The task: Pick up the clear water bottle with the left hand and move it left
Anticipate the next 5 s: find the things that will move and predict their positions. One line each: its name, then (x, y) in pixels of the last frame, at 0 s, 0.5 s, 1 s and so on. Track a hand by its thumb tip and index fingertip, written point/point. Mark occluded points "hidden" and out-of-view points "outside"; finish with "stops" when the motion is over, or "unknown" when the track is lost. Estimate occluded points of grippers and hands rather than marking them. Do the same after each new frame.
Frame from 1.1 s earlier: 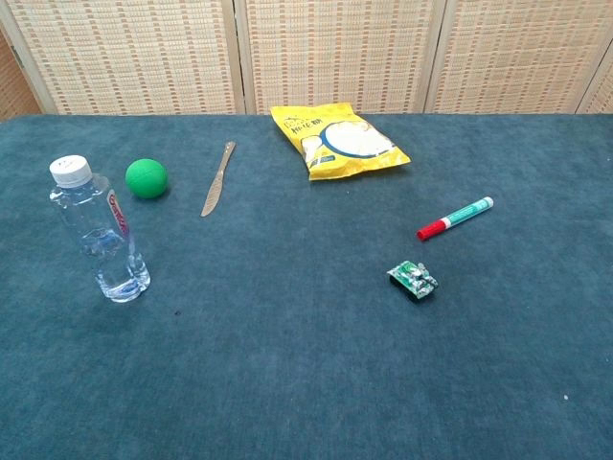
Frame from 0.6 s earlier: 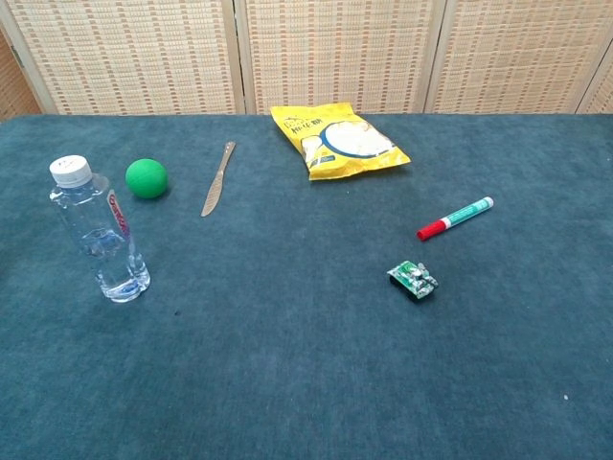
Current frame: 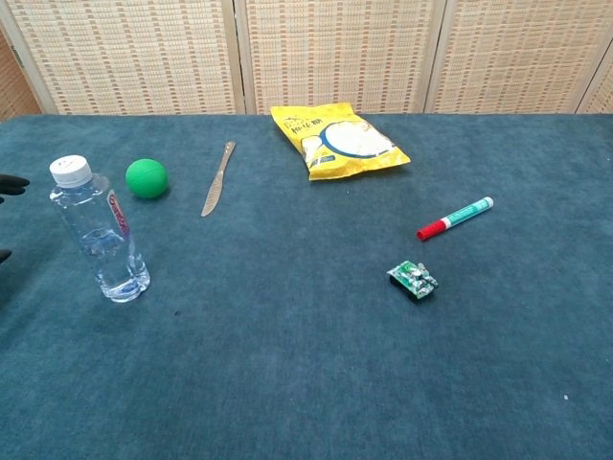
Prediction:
clear water bottle with white cap: (102, 232) (104, 231) (109, 229) (112, 231) (116, 234) (113, 230) (78, 211) (23, 147) (42, 133) (28, 136) (33, 139)
black five-fingered robot hand: (10, 253)/(28, 182) (57, 238)/(66, 176) (85, 241)/(96, 179) (99, 242)/(118, 180) (112, 242)/(138, 180) (124, 217)/(135, 164) (102, 191)/(114, 171) (54, 148)/(41, 92) (11, 138)/(32, 61) (27, 138)/(28, 75) (48, 118)/(46, 88)

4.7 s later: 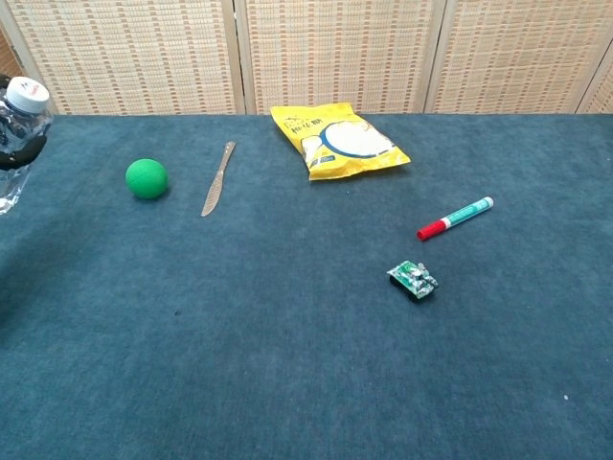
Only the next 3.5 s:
clear water bottle with white cap: (17, 140) (43, 138) (27, 121) (25, 118) (27, 132) (40, 169) (57, 192) (69, 199)
black five-fingered robot hand: (44, 139)/(27, 88) (50, 103)/(59, 87) (14, 82)/(19, 53) (0, 76)/(4, 34) (0, 95)/(5, 43) (39, 141)/(40, 108) (68, 171)/(52, 130) (77, 168)/(57, 111)

